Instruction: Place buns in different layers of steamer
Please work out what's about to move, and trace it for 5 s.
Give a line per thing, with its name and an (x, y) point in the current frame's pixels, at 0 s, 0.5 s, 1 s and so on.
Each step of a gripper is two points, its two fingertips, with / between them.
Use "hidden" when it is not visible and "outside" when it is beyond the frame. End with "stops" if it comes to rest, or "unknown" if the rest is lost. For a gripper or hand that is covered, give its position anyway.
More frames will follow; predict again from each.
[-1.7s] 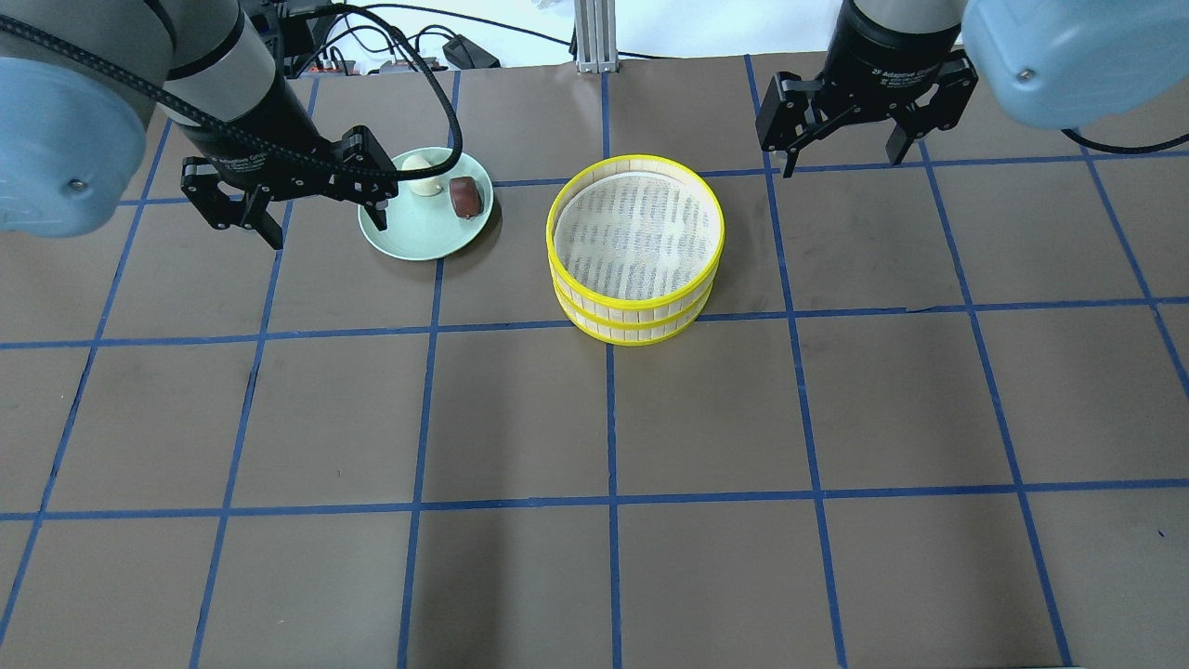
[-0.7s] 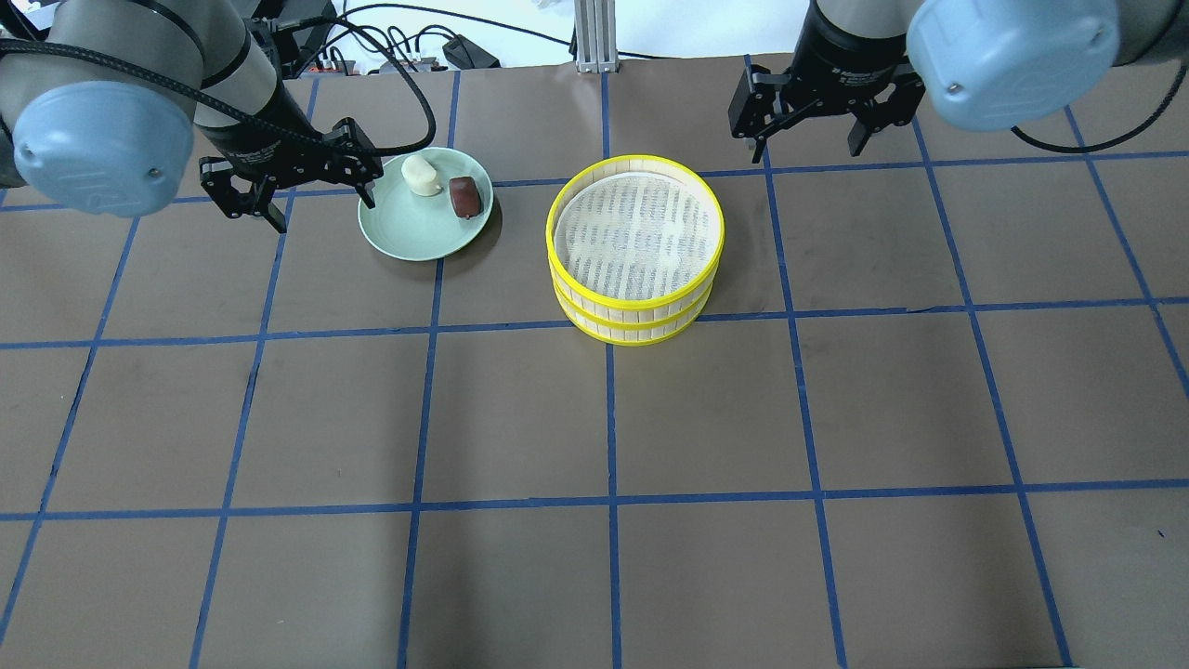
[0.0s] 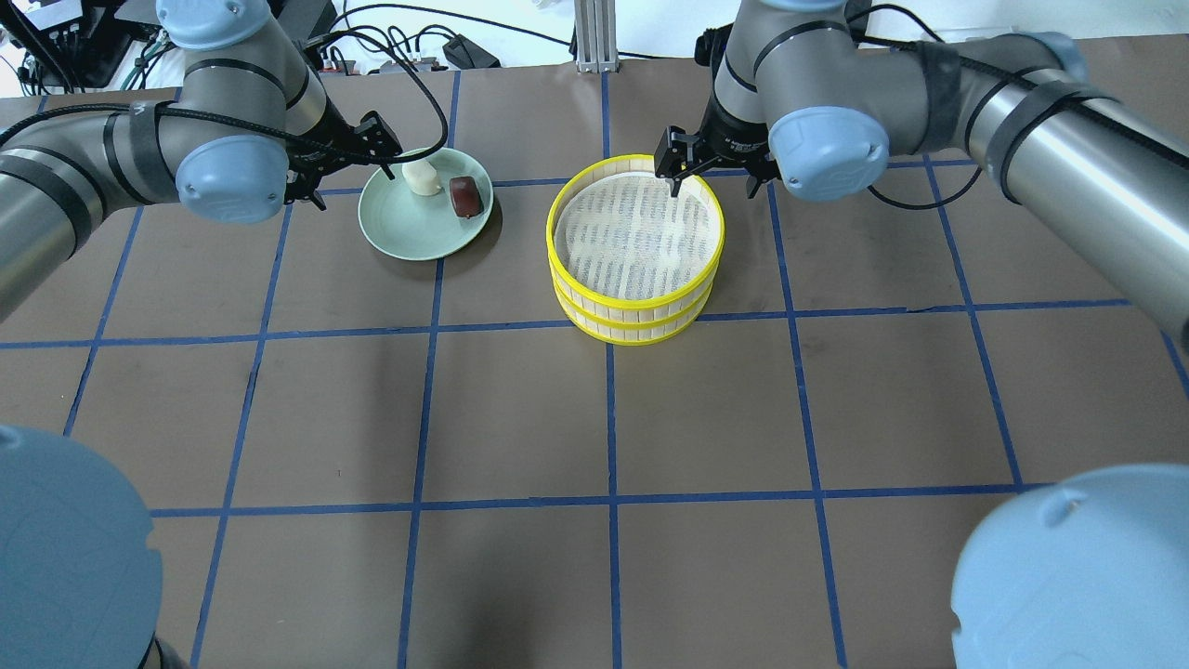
yellow-rimmed steamer tier: (635, 240) (636, 238) (637, 237) (646, 230) (681, 209) (811, 197) (849, 203) stops
white bun: (422, 177) (422, 177) (422, 177) (422, 177) (422, 177) (421, 177) (410, 185) (410, 172) (455, 162) (537, 165) hidden
robot's left gripper: (327, 204)/(389, 175) (338, 181)/(395, 152) (355, 171)/(408, 141) (377, 183)/(424, 151) (383, 194)/(430, 161) (388, 200)/(432, 166) (404, 196)/(424, 181) (402, 177)/(412, 169) (454, 154)/(461, 150) (568, 187)/(575, 182) (627, 240)/(633, 236)
robot's right gripper: (678, 189)/(748, 191) (674, 217)/(737, 219) (692, 222)/(726, 223) (722, 224)/(728, 224) (760, 202)/(766, 201) (897, 181)/(903, 181) (929, 186)/(935, 185) stops

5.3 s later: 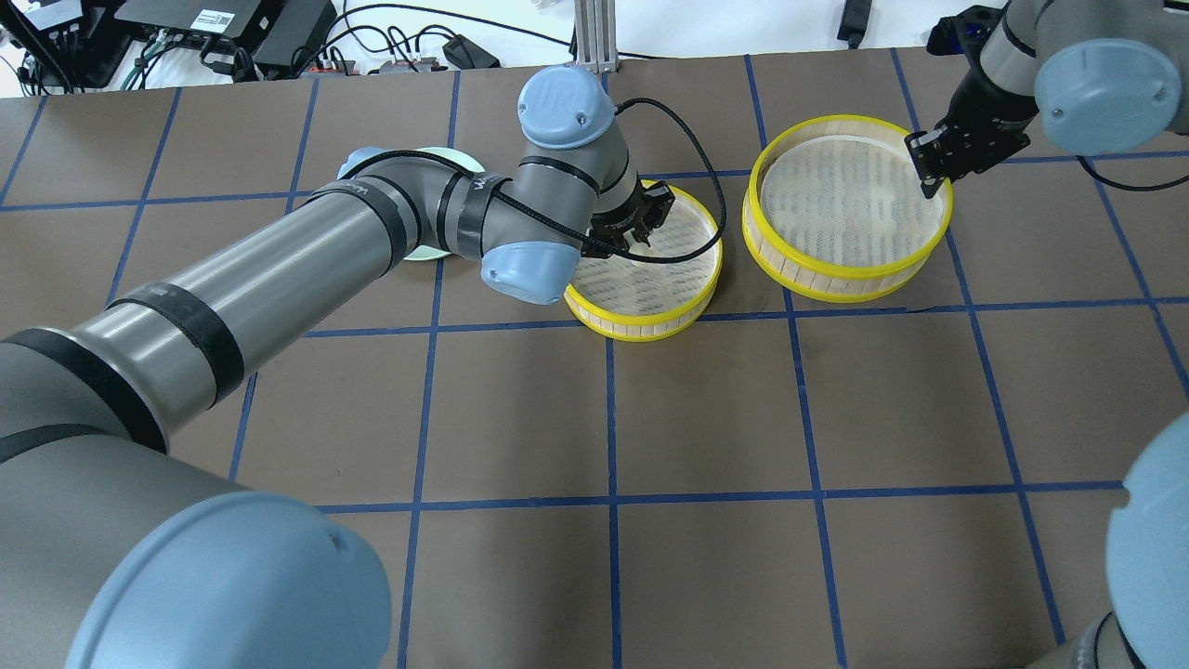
yellow-rimmed steamer tier: (849, 208) (849, 208) (846, 208) (786, 201) (687, 201) (637, 216) (636, 229) (637, 233) stops
robot's left gripper: (634, 250)/(641, 246) (612, 253)/(664, 221) (580, 239)/(641, 205) (463, 221)/(531, 200) (385, 198)/(453, 189) (394, 185)/(457, 183) (405, 186)/(464, 185) (414, 191)/(467, 186) (420, 197)/(471, 189) (414, 189)/(469, 181) (420, 201)/(473, 190)
robot's right gripper: (927, 191)/(933, 191) (927, 192)/(933, 191) (926, 192)/(933, 191) (872, 189)/(879, 189) (766, 202)/(772, 202) (721, 217)/(727, 218) (719, 233)/(725, 234) (720, 236)/(726, 236) (721, 241)/(727, 241) (721, 241)/(728, 242) (706, 227)/(750, 232)

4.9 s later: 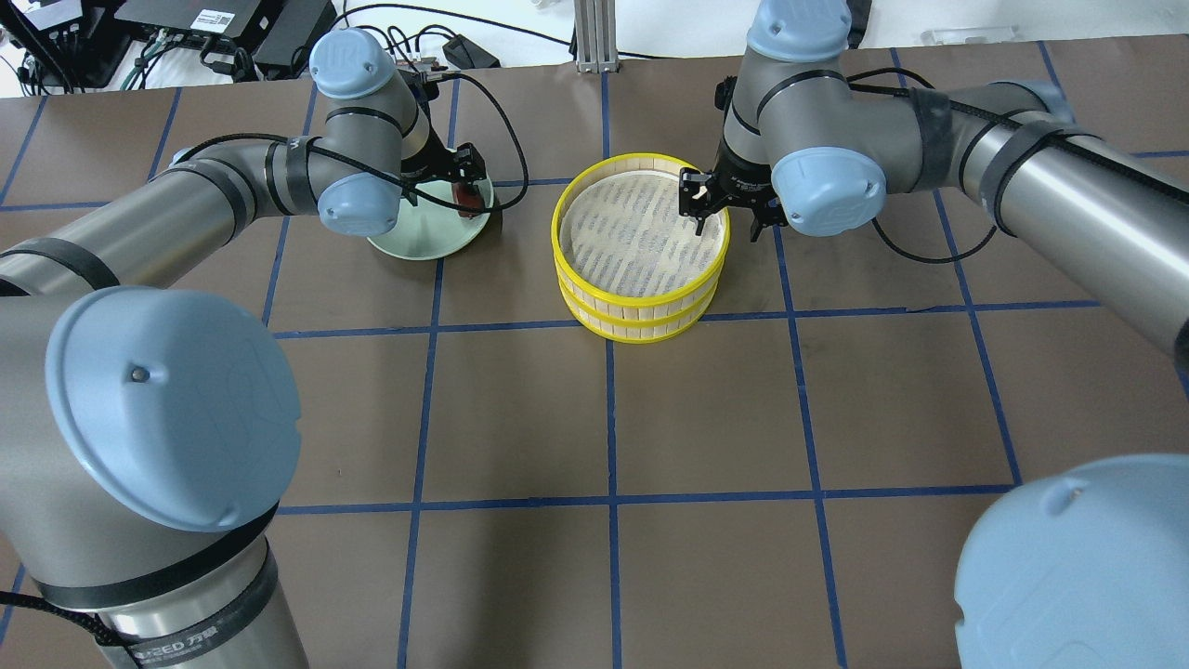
brown bun: (464, 195) (457, 201) (449, 206) (436, 187) (458, 161) (561, 160) (623, 184) (637, 208) (643, 217) stops
robot's left gripper: (419, 200)/(472, 190) (424, 206)/(474, 194) (442, 206)/(454, 203) (428, 187)/(436, 185) (440, 154)/(447, 151) (562, 158)/(569, 154) (627, 194)/(634, 190) (616, 218)/(650, 197) (537, 209)/(605, 177) (362, 208)/(441, 190) (302, 208)/(386, 193)
robot's right gripper: (708, 232)/(744, 237) (736, 186)/(811, 191) (811, 162)/(904, 165) (822, 163)/(918, 165) (822, 163)/(919, 165) (816, 162)/(912, 165) (814, 155)/(909, 159) (815, 156)/(911, 159) (813, 158)/(908, 162) (818, 159)/(914, 158) (796, 181)/(893, 180)

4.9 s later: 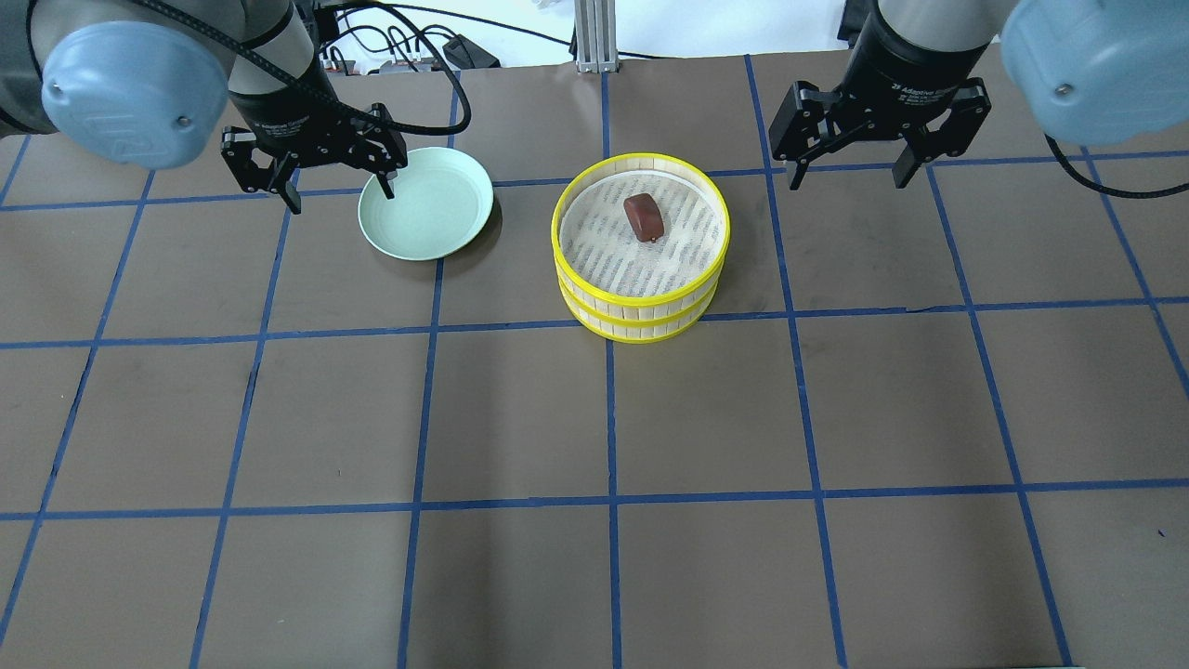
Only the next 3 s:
robot's left gripper: (306, 209)/(390, 195) (284, 206)/(373, 189) (319, 210)/(409, 194) (331, 221)/(420, 205) (329, 222)/(418, 207) stops
robot's right gripper: (797, 180)/(893, 179) (798, 155)/(894, 150) (798, 137)/(893, 128) (810, 135)/(905, 126) (809, 133)/(905, 124) (824, 115)/(927, 105) (828, 134)/(930, 122)

